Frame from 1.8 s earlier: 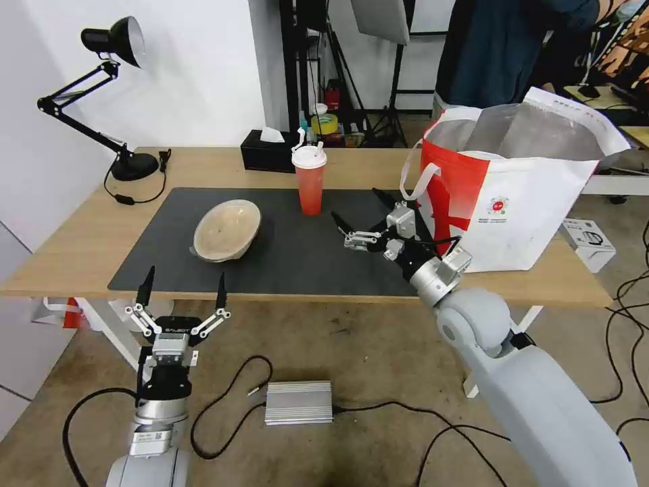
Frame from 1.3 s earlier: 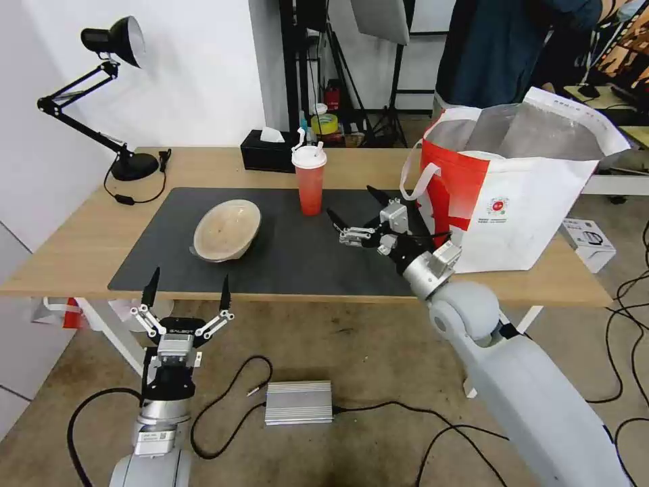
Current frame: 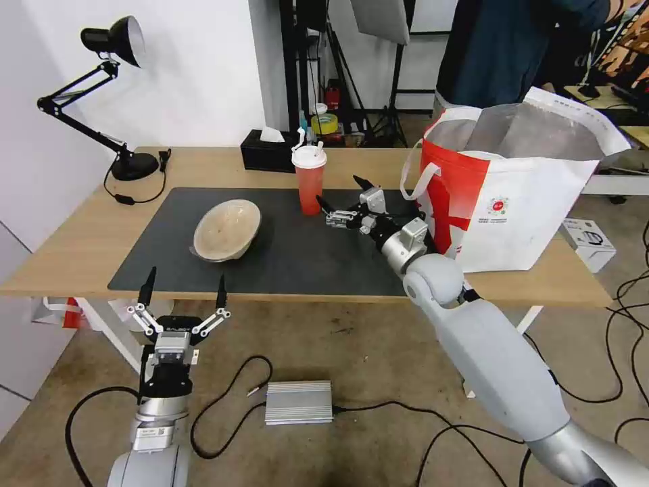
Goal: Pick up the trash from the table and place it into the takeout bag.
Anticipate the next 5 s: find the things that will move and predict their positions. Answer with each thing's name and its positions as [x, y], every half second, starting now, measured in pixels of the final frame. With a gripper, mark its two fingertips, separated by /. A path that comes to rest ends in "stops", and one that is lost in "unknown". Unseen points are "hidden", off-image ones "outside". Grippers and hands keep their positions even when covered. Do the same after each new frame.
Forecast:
robot's right gripper: [345, 181]/[310, 200] [341, 183]/[307, 201] [337, 183]/[303, 202] [333, 184]/[300, 203] [329, 184]/[296, 202] [329, 183]/[297, 201] [324, 180]/[292, 198] [319, 177]/[287, 195] [318, 175]/[286, 192] [319, 171]/[288, 188] [319, 170]/[288, 187]

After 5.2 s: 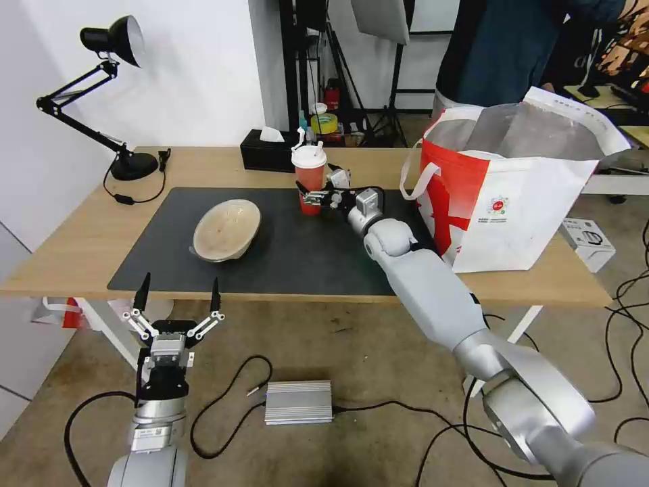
red drink cup with white lid: [309, 180] [309, 180] [309, 180] [309, 180] [309, 178] [309, 175] [310, 174] [314, 172] [317, 170] [321, 168] [327, 165]
robot's right gripper: [319, 169]/[288, 186] [317, 170]/[286, 186] [315, 170]/[284, 186] [316, 171]/[285, 186] [316, 169]/[286, 185] [311, 168]/[286, 182] [304, 173]/[293, 178] [301, 176]/[299, 176] [306, 171]/[304, 172] stops

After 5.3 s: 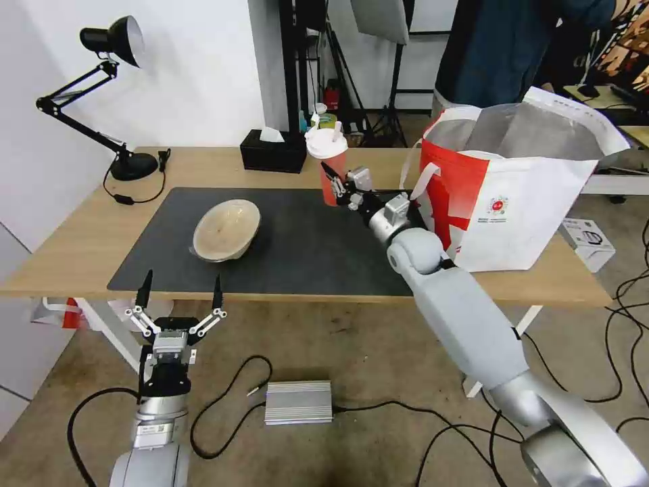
red drink cup with white lid: [331, 163] [346, 160] [358, 157] [367, 144] [376, 129] [394, 111] [417, 94] [435, 83] [448, 78] [459, 75] [471, 79]
robot's right gripper: [317, 166]/[315, 167] [332, 164]/[329, 165] [344, 162]/[342, 163] [351, 149]/[349, 150] [359, 134]/[357, 135] [377, 117]/[375, 118] [398, 100]/[396, 101] [417, 90]/[414, 91] [430, 84]/[427, 85] [441, 81]/[439, 82] [454, 83]/[451, 84]

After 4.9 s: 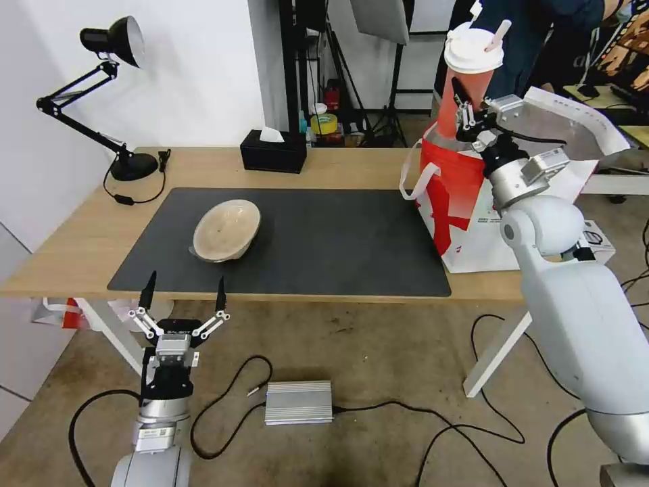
red drink cup with white lid: [469, 77] [479, 86] [486, 93] [490, 97] [491, 103] [489, 115] [486, 129] [484, 129] [473, 133] hidden hidden
robot's right gripper: [452, 83]/[449, 84] [463, 90]/[460, 91] [472, 96]/[469, 96] [477, 102]/[475, 103] [479, 106]/[477, 107] [475, 124]/[473, 124] [472, 142]/[470, 142] [471, 141]/[469, 141] [482, 139]/[459, 143] [498, 136]/[451, 144] [501, 134]/[452, 142]

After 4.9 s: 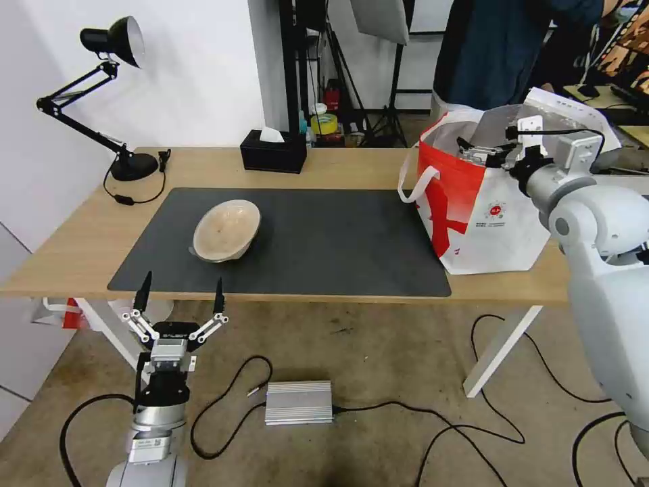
robot's right gripper: [500, 134]/[452, 143] [505, 118]/[453, 128] [500, 112]/[445, 126] [491, 128]/[432, 142] [496, 146]/[434, 155] [480, 194]/[421, 200] [472, 214]/[411, 221] [464, 237]/[401, 245] [468, 243]/[405, 249] [463, 251]/[400, 257] [461, 260]/[399, 266]

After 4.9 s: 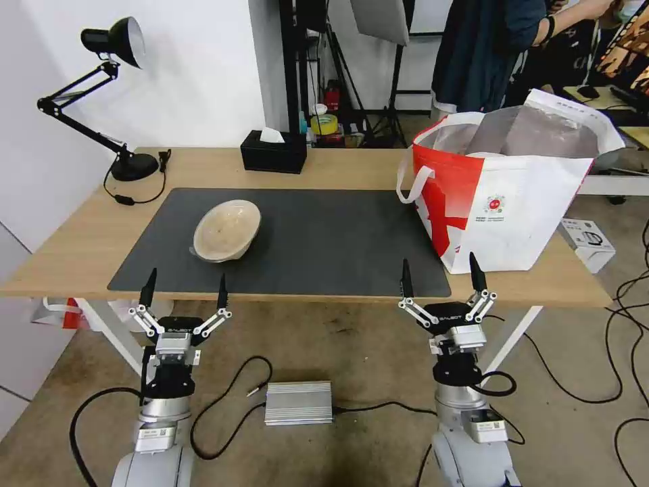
robot's left gripper: [145, 274]/[211, 279] [147, 272]/[212, 276] [144, 262]/[209, 267] [147, 241]/[212, 250] [155, 213]/[219, 231] [175, 207]/[232, 231] [190, 208]/[241, 237] [196, 210]/[243, 241] [200, 214]/[243, 245] stops
robot's right gripper: [461, 259]/[398, 266] [457, 261]/[395, 269] [454, 262]/[392, 272] [451, 262]/[388, 273] [449, 264]/[387, 275] [448, 265]/[386, 276] [445, 267]/[384, 277] [441, 265]/[380, 275] stops

